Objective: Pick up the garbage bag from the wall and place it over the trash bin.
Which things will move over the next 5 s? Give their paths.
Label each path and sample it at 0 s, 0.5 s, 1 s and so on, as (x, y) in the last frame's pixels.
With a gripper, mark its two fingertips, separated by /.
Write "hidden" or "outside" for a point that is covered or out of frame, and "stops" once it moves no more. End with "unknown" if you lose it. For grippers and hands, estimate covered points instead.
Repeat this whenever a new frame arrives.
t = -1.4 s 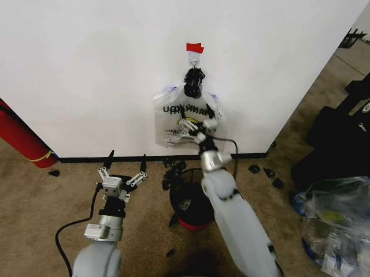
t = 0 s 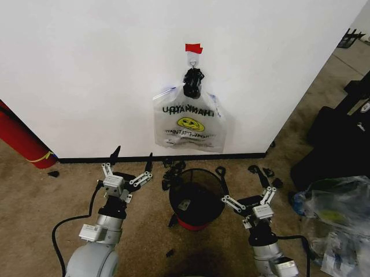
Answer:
robot's left gripper: (121, 148)/(150, 154) (126, 150)/(155, 156) (125, 150)/(155, 157) (127, 148)/(155, 154) (133, 148)/(159, 154) (134, 145)/(161, 151) (128, 150)/(156, 155) (122, 149)/(150, 154) (116, 150)/(144, 153) (115, 152)/(143, 155) (115, 153)/(142, 157)
robot's right gripper: (254, 169)/(224, 177) (267, 172)/(235, 178) (259, 165)/(229, 170) (253, 164)/(223, 170) (256, 165)/(226, 172) (249, 159)/(220, 165) (216, 130)/(193, 138) (199, 108)/(178, 114) (196, 96)/(176, 100) (195, 97)/(182, 99) (198, 96)/(185, 98)

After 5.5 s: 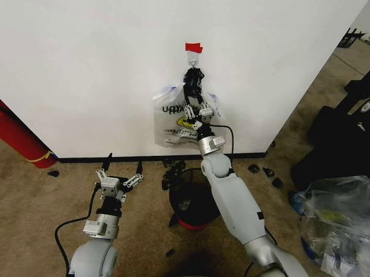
clear plastic garbage bag with blue handles: (190, 119) (190, 119) (190, 119) (193, 123) (211, 137) (218, 143) (220, 144) (213, 139) (200, 133) stops
robot's left gripper: (112, 154)/(140, 158) (112, 155)/(140, 159) (110, 155)/(138, 159) (104, 156)/(135, 160) (109, 156)/(141, 160) (108, 154)/(140, 158) (109, 156)/(141, 159) (109, 157)/(142, 160) (108, 157)/(140, 160) (110, 156)/(141, 160) (104, 154)/(134, 157)
robot's right gripper: (195, 92)/(186, 94) (191, 94)/(191, 94) (193, 107)/(193, 107) (209, 139)/(209, 139) (220, 172)/(220, 172) (226, 192)/(226, 192) (233, 199)/(233, 199) (238, 183)/(236, 185) (248, 156)/(237, 161) (221, 141)/(203, 158) (196, 134)/(187, 153)

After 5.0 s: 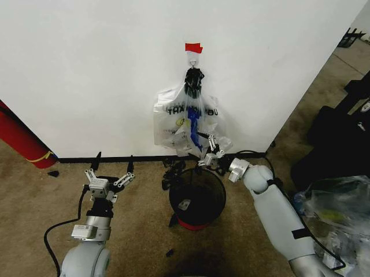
clear plastic garbage bag with blue handles: (198, 132) (199, 131) (199, 130) (201, 130) (204, 129) (208, 128) (206, 129) (206, 129) (206, 129) (206, 129) (201, 131)
robot's left gripper: (104, 154)/(133, 157) (102, 152)/(131, 155) (102, 153)/(131, 156) (101, 155)/(131, 158) (108, 153)/(137, 158) (142, 141)/(167, 154) (168, 132)/(188, 146) (178, 129)/(196, 141) (183, 128)/(197, 139) (185, 131)/(191, 135) (181, 137)/(182, 137)
robot's right gripper: (196, 134)/(187, 153) (210, 129)/(204, 142) (213, 132)/(211, 135) (216, 136)/(216, 136) (229, 131)/(229, 131) (231, 130)/(231, 130) (221, 131)/(221, 131) (222, 130)/(222, 130) (223, 132)/(223, 132) (224, 131)/(224, 131) (225, 135)/(225, 135)

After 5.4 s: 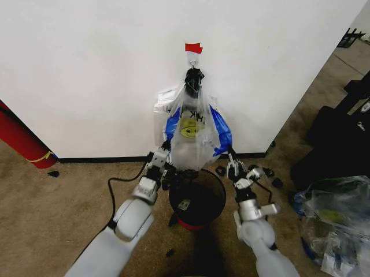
clear plastic garbage bag with blue handles: (196, 134) (194, 145) (194, 150) (197, 149) (196, 162) (188, 183) (197, 189) (195, 196) (197, 195) (197, 197) (197, 200)
robot's left gripper: (170, 138)/(170, 139) (156, 156)/(156, 157) (148, 153)/(148, 153) (145, 149)/(145, 149) (152, 163)/(152, 163) (151, 168)/(151, 168) (159, 184)/(159, 184) (156, 199)/(156, 199) (155, 204)/(155, 204) (152, 206)/(152, 206) (149, 206)/(149, 207)
robot's right gripper: (229, 146)/(229, 146) (234, 171)/(234, 171) (242, 172)/(242, 173) (262, 161)/(262, 161) (250, 167)/(250, 167) (219, 188)/(218, 188) (240, 194)/(240, 194) (241, 225)/(241, 225) (241, 223)/(241, 223) (237, 221)/(237, 221) (239, 218)/(239, 218)

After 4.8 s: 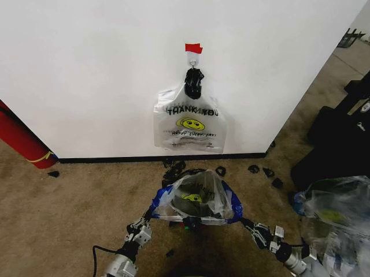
clear plastic garbage bag with blue handles: (197, 199) (196, 202) (197, 201) (197, 198) (197, 201) (197, 208) (195, 207) stops
robot's left gripper: (150, 208)/(151, 208) (148, 209)/(148, 209) (149, 210)/(149, 210) (149, 208)/(150, 208) (151, 208)/(151, 208) (151, 212)/(152, 213) (143, 215)/(152, 228) (160, 197)/(174, 224) (177, 202)/(186, 235) (172, 167)/(186, 190) (178, 156)/(192, 170)
robot's right gripper: (241, 220)/(241, 220) (239, 221)/(239, 221) (243, 220)/(243, 220) (241, 205)/(241, 206) (237, 199)/(237, 199) (239, 203)/(238, 204) (254, 207)/(253, 217) (265, 165)/(260, 178) (264, 164)/(259, 180) (268, 158)/(258, 169) (308, 137)/(281, 136)

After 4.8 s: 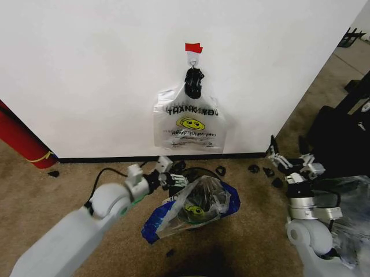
clear plastic garbage bag with blue handles: (193, 208) (193, 208) (193, 208) (192, 206) (190, 205) (189, 203) (182, 208) stops
black mesh trash bin with red base: (197, 198) (197, 198) (197, 198) (191, 196) (186, 195) (180, 193) (172, 200) stops
robot's left gripper: (178, 156)/(195, 170) (175, 161)/(188, 175) (180, 168)/(191, 179) (180, 171)/(184, 175) (167, 174)/(167, 174) (157, 189)/(158, 189) (149, 202)/(149, 201) (146, 195)/(153, 191) (156, 186)/(178, 188) (162, 185)/(178, 187) (164, 188)/(168, 188)
robot's right gripper: (296, 137)/(273, 138) (310, 141)/(281, 140) (310, 145)/(281, 144) (307, 147)/(278, 147) (305, 147)/(276, 147) (300, 149)/(271, 150) (298, 150)/(268, 151) (298, 151)/(268, 153) (293, 153)/(264, 154) (290, 156)/(262, 157) (282, 158)/(254, 160)

